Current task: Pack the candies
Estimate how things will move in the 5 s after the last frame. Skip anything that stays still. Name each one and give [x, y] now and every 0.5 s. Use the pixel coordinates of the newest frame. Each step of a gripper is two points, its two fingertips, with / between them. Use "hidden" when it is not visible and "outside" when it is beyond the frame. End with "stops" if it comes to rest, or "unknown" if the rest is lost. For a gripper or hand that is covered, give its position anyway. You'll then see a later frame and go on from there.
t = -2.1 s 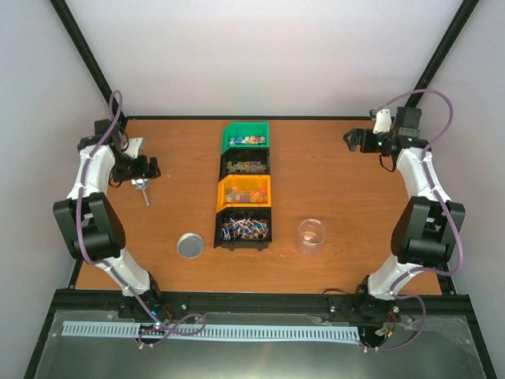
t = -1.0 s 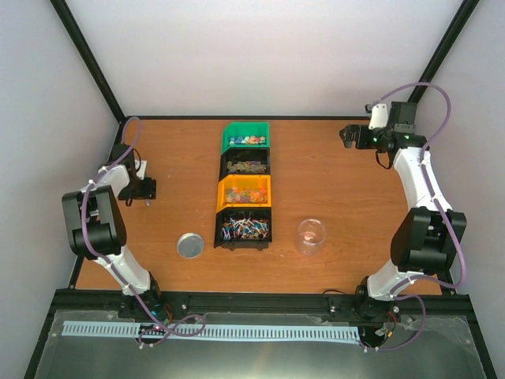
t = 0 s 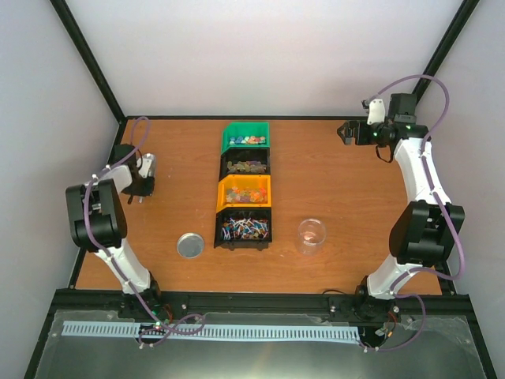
metal scoop: [148, 172] [193, 182] [217, 191] [226, 199] [235, 202] [245, 187] [248, 182] [247, 187] [244, 188] [241, 188] [221, 195]
robot's left gripper: [144, 189]/[145, 190] [171, 185]/[172, 187] [209, 210]/[209, 212] [214, 212]/[214, 214] [216, 210]/[216, 212] [208, 173]/[215, 195] [207, 168]/[213, 194] [225, 178]/[226, 193] [225, 182]/[226, 190] [224, 185]/[224, 188] [203, 197]/[204, 199]
robot's right gripper: [338, 132]/[363, 131] [310, 141]/[326, 139] [259, 167]/[265, 156] [244, 195]/[246, 184] [245, 194]/[246, 192] [263, 172]/[263, 172] [266, 174]/[266, 173] [263, 178]/[263, 177] [263, 177]/[263, 177] [264, 182]/[266, 165] [267, 177]/[282, 169]

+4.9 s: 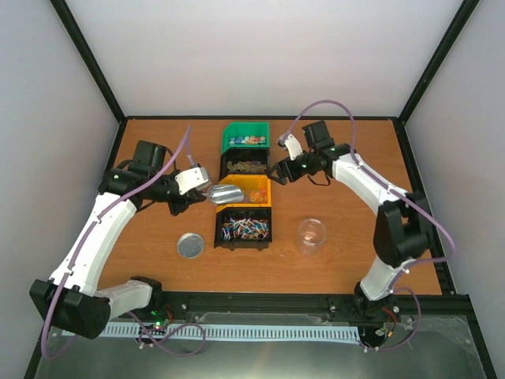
metal scoop: [223, 194] [215, 201] [216, 212] [225, 221] [233, 219] [245, 222] [253, 222] [248, 224] [239, 219] [239, 226] [242, 223]
black bin of lollipops: [244, 227] [245, 227] [250, 226] [254, 223] stops
portion of lollipops: [245, 229] [247, 229] [252, 227] [257, 224] [257, 224] [257, 224] [259, 223] [256, 222] [249, 219] stops
robot's left gripper: [204, 196]/[204, 198] [199, 201]/[200, 203] [203, 217]/[204, 219] [216, 217]/[216, 219] [221, 215]/[221, 217] [232, 220]/[232, 222] [241, 224]/[242, 226] [235, 226]/[235, 228] [219, 224]/[220, 225] [220, 229]/[221, 231] [223, 226]/[224, 228]
robot's right gripper: [268, 176]/[282, 167] [261, 186]/[275, 177] [268, 177]/[281, 170] [275, 173]/[289, 166] [274, 191]/[282, 189] [275, 201]/[278, 201] [275, 201]/[278, 201] [277, 196]/[282, 195] [289, 183]/[298, 179] [305, 188]/[319, 175] [310, 191]/[328, 172]

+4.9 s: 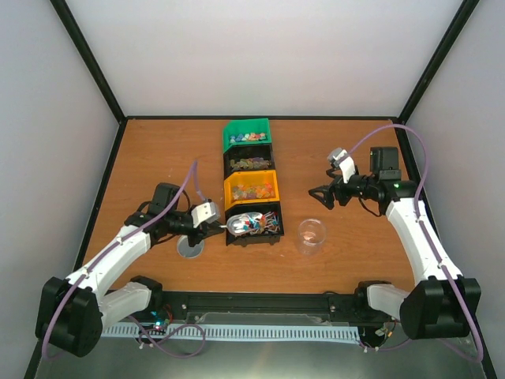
metal scoop: [241, 224] [244, 217] [249, 216] [255, 217] [257, 217] [260, 210] [266, 208] [270, 208] stops
clear plastic jar: [311, 236] [311, 236] [311, 236] [309, 236] [306, 233] [303, 224] [299, 219] stops
portion of lollipops: [249, 223] [249, 217] [254, 217] [259, 218] [260, 218] [262, 211] [266, 209] [270, 209] [275, 210] [283, 211] [295, 217]
robot's left gripper: [223, 227]/[223, 229] [225, 222]/[225, 224] [228, 218]/[228, 220] [238, 220]/[238, 222] [238, 220]/[238, 222] [240, 211]/[240, 213] [247, 208]/[247, 209] [254, 206]/[254, 208] stops
robot's right gripper: [310, 192]/[327, 173] [309, 200]/[324, 180] [312, 221]/[323, 195] [322, 252]/[326, 222] [314, 246]/[322, 220] [304, 233]/[315, 209] [297, 231]/[306, 208] [291, 226]/[298, 202] [294, 228]/[301, 203] [299, 226]/[307, 200] [304, 224]/[314, 199]

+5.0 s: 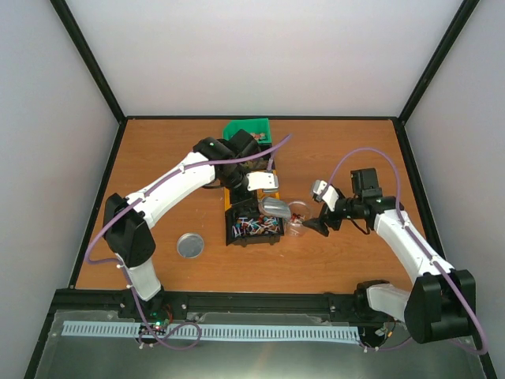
metal scoop: [272, 207] [271, 205] [235, 181] [222, 174] [225, 182] [231, 186] [236, 187] [248, 190] [253, 192] [250, 190] [242, 191]
robot's left gripper: [256, 203]/[256, 205] [253, 201]/[254, 203] [219, 180]/[220, 181] [207, 172]/[208, 174] [214, 174]/[214, 176] [218, 177]/[218, 179] [224, 180]/[224, 181] [231, 188]/[231, 190] [241, 193]/[241, 194] [236, 191]/[236, 192] [223, 191]/[223, 192]
robot's right gripper: [304, 223]/[314, 198] [303, 215]/[317, 191] [296, 176]/[313, 163] [284, 176]/[299, 166] [276, 172]/[287, 166] [273, 182]/[279, 179] [272, 183]/[276, 182] stops

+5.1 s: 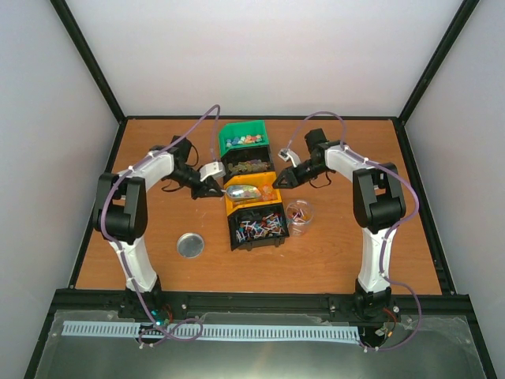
metal scoop: [239, 192] [242, 181] [254, 180] [267, 194] [277, 204] [279, 200] [278, 199] [277, 197] [256, 185] [235, 172] [216, 162]
portion of colourful gummies: [249, 192] [249, 181] [260, 181] [273, 195] [282, 207] [287, 207] [295, 216] [299, 222] stops
robot's left gripper: [222, 193]/[222, 194] [224, 183]/[224, 184] [235, 181]/[235, 182] [248, 191]/[248, 193] [259, 199]/[258, 201] [264, 194]/[263, 196] [264, 191]/[264, 193] [262, 189]/[262, 191] [241, 168]/[241, 170] [207, 152]/[208, 154] [203, 157]/[204, 158]
robot's right gripper: [273, 187]/[278, 185] [276, 180]/[284, 177] [287, 170]/[298, 166] [291, 173]/[305, 168] [299, 173]/[313, 169] [303, 172]/[316, 169] [303, 171]/[316, 168] [299, 170]/[312, 169] [278, 163]/[290, 161] [266, 165]/[274, 163] [262, 174]/[268, 171]

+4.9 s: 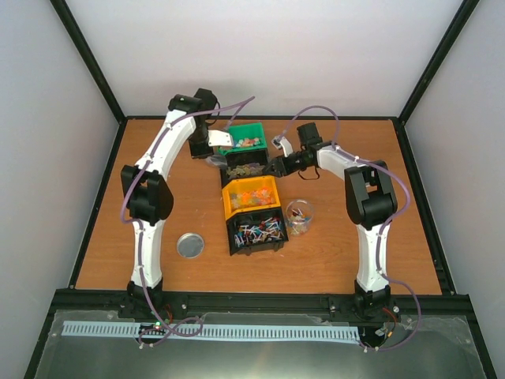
metal scoop: [215, 160] [220, 173] [225, 175] [242, 178] [247, 180] [249, 179] [246, 175] [244, 172] [246, 166] [256, 184] [268, 196]
black bin of gummies: [245, 165] [241, 174] [241, 174] [241, 174] [244, 175] stops
yellow candy bin: [251, 195] [247, 205] [247, 206] [248, 207] [250, 207] stops
black bin of lollipops: [256, 231] [254, 242] [254, 242] [255, 243] [257, 243] stops
robot's left gripper: [203, 156]/[204, 157] [208, 167]/[208, 168] [216, 172]/[216, 174] [231, 180]/[231, 181] [235, 182]/[235, 183] [236, 182]/[236, 184] [231, 175]/[231, 176] [225, 178]/[226, 179] [227, 166]/[227, 168] [238, 183]/[238, 185] [251, 192]/[250, 194]
robot's right gripper: [263, 173]/[269, 170] [260, 182]/[265, 179] [261, 184]/[265, 181] [262, 185]/[267, 182] [264, 185]/[268, 183] [267, 185]/[273, 182] [268, 185]/[276, 180] [271, 182]/[280, 176] [284, 170]/[293, 165] [292, 169]/[303, 165] [295, 174]/[306, 170]

